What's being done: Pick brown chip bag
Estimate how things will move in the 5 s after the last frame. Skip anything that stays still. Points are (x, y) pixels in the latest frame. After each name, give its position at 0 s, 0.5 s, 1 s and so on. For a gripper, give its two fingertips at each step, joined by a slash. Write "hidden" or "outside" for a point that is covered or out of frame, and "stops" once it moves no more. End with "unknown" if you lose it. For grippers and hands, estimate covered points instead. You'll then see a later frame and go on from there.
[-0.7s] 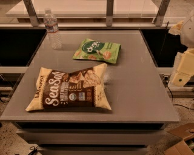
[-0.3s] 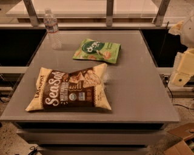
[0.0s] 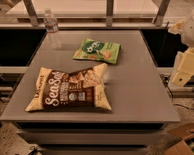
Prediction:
brown chip bag: (70, 89) (70, 89) (70, 89) (70, 89) (70, 89) (70, 89) (70, 89) (70, 89) (70, 89) (69, 87) (66, 86)
robot gripper: (173, 84)/(169, 31) (161, 86)/(150, 31) (143, 89)/(128, 35) (123, 93)/(106, 40) (116, 94)/(99, 41) (113, 93)/(94, 41) (107, 90)/(85, 43) (101, 86)/(77, 47) (97, 84)/(76, 54) (89, 78)/(81, 66) (84, 73)/(81, 69)

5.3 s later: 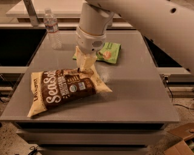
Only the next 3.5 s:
brown chip bag: (65, 86) (68, 80) (69, 72) (71, 66) (72, 61) (71, 60) (69, 58) (68, 56)
robot gripper: (82, 71)/(80, 67) (80, 63)/(78, 60) (78, 54)/(75, 51) (76, 46)/(74, 43) (74, 40)/(72, 37) (72, 38)/(69, 35) (70, 35)/(68, 32) (69, 33)/(66, 30)

